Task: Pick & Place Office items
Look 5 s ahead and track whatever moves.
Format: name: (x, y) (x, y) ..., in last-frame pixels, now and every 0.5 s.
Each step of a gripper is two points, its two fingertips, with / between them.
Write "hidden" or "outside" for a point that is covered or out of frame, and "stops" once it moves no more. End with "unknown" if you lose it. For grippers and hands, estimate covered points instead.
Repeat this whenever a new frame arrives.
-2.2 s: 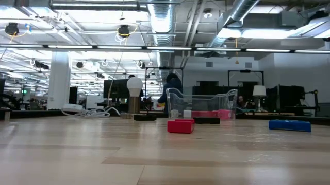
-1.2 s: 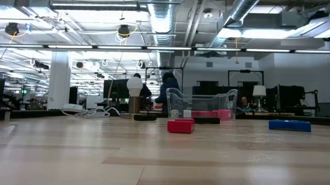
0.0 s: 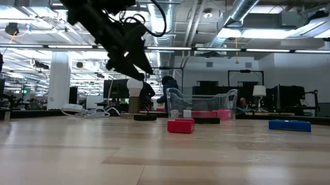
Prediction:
black rectangular office item: (145, 118) (145, 118) (145, 118) (142, 118) (146, 118) (146, 118) (146, 116) (135, 97) (120, 75) hidden hidden
robot's left gripper: (142, 78)/(150, 73) (140, 102)/(149, 98) (143, 110)/(153, 109) (140, 113)/(150, 114) (137, 115)/(146, 115) (138, 117)/(146, 117) (140, 119)/(145, 119) (138, 104)/(142, 102) (59, 60)/(50, 47) outside outside

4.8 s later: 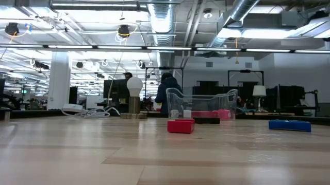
red rectangular office item: (181, 126) (181, 126) (181, 126) (181, 126) (181, 126) (181, 126) (186, 126) (195, 127) stops
robot's left gripper: outside outside outside outside (85, 46)/(63, 14) (156, 105)/(165, 98) (170, 114)/(181, 108) (181, 112)/(193, 105) (198, 100)/(204, 92) (203, 101)/(206, 88) (206, 112)/(211, 101)

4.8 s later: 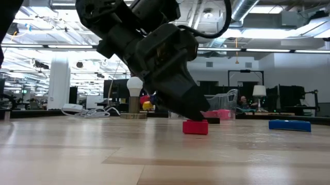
red rectangular office item: (195, 127) (195, 126) (186, 122) (150, 123) (147, 124) (143, 124) (139, 123) (125, 107) (63, 26) hidden hidden
robot's left gripper: (201, 114)/(204, 104) (204, 117)/(209, 107) (192, 124)/(199, 120) (148, 113)/(150, 111) (132, 82)/(119, 79) (143, 109)/(129, 114) (151, 130)/(138, 133) (148, 124)/(142, 125) (98, 41)/(80, 23) outside outside

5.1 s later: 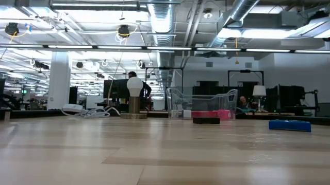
robot's right gripper: outside outside outside outside outside outside outside outside (251, 66)/(259, 60) (230, 47)/(237, 48) (275, 82)/(282, 85)

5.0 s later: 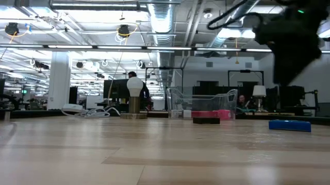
blue rectangular office item: (290, 125) (290, 125) (290, 125) (276, 101) (252, 40) (244, 2) hidden hidden hidden hidden hidden
robot's right gripper: (275, 82)/(282, 85) (292, 110)/(297, 111) (293, 130)/(302, 128) (301, 131)/(305, 131) (250, 11)/(246, 35) outside/(233, 2) outside outside outside outside outside

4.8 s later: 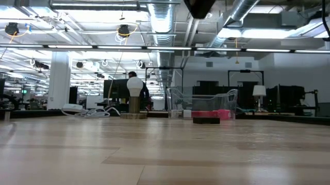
robot's right gripper: outside outside outside outside outside outside outside (188, 35)/(193, 49) (193, 95)/(204, 99) (206, 107)/(216, 110) (206, 108)/(205, 105)

